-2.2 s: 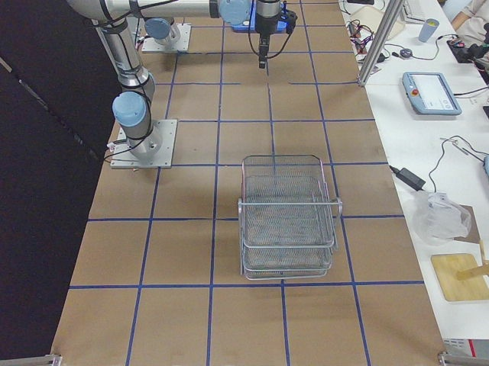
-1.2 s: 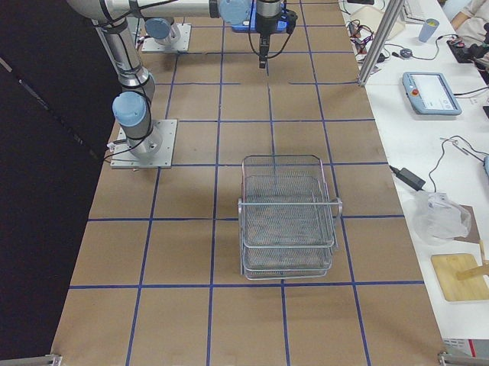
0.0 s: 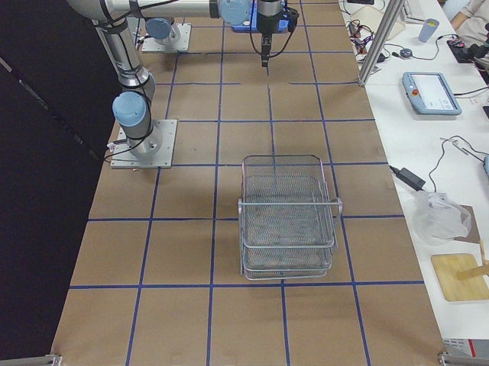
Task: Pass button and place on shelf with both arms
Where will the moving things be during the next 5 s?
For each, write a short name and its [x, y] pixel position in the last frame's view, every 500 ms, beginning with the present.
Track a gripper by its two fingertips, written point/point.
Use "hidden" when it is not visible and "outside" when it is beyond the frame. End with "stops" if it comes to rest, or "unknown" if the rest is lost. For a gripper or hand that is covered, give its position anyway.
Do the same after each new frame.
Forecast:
robot's left gripper: outside outside outside outside outside [266, 7]/[281, 6] [265, 12]/[279, 11] [264, 15]/[278, 14] stops

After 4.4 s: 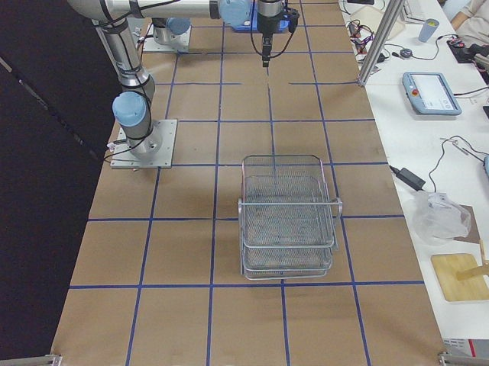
robot's left gripper: [263, 16]/[277, 16] [262, 17]/[276, 17] [265, 20]/[273, 20] [266, 19]/[272, 19] [268, 13]/[275, 13] [276, 12]/[283, 12] [277, 20]/[285, 20] [270, 32]/[279, 32] [263, 41]/[272, 41] [261, 43]/[270, 43] [259, 43]/[268, 43]
robot's right gripper: [267, 52]/[265, 67] [267, 52]/[265, 67] [267, 52]/[265, 67] [267, 52]/[266, 67] [267, 52]/[266, 67] [267, 52]/[266, 67] [266, 52]/[265, 67] [263, 52]/[269, 67] [260, 43]/[272, 58] [255, 41]/[274, 51] [256, 44]/[278, 48]

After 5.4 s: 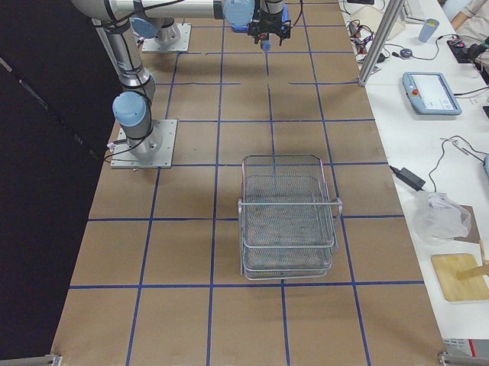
red push button with blue base: [265, 43] [264, 43] [264, 43] [265, 42] [266, 41] [266, 41] [267, 41] [266, 41] [270, 43] [273, 83] [276, 123]
robot's left gripper: [258, 44]/[267, 44] [256, 45]/[266, 45] [256, 43]/[265, 43] [256, 43]/[265, 42] [256, 42]/[266, 42] [256, 41]/[266, 41] [254, 40]/[269, 39] [252, 35]/[273, 34] [261, 26]/[280, 24] [258, 12]/[276, 12] outside
robot's right gripper: [257, 42]/[279, 44] [256, 43]/[278, 46] [255, 44]/[276, 47] [258, 44]/[271, 46] [258, 44]/[271, 45] [258, 44]/[271, 45] [259, 44]/[271, 45] [260, 45]/[270, 46] [265, 48]/[274, 49] [277, 80]/[288, 82] [274, 129]/[286, 131]

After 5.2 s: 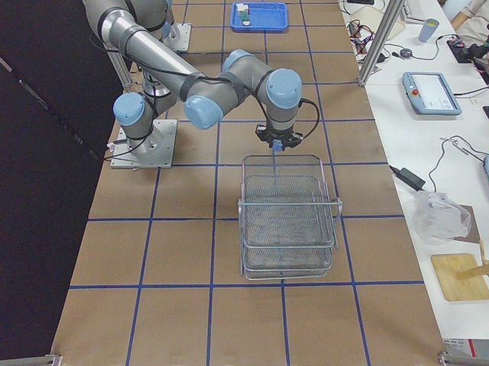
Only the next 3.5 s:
red push button with blue base: [277, 143] [278, 162] [279, 173] stops
robot's right gripper: [272, 145]/[283, 148] [272, 166]/[283, 169] [273, 176]/[284, 179] [268, 160]/[292, 169] [270, 95]/[292, 107] [264, 44]/[281, 57] [266, 45]/[276, 60] [265, 44]/[267, 59]

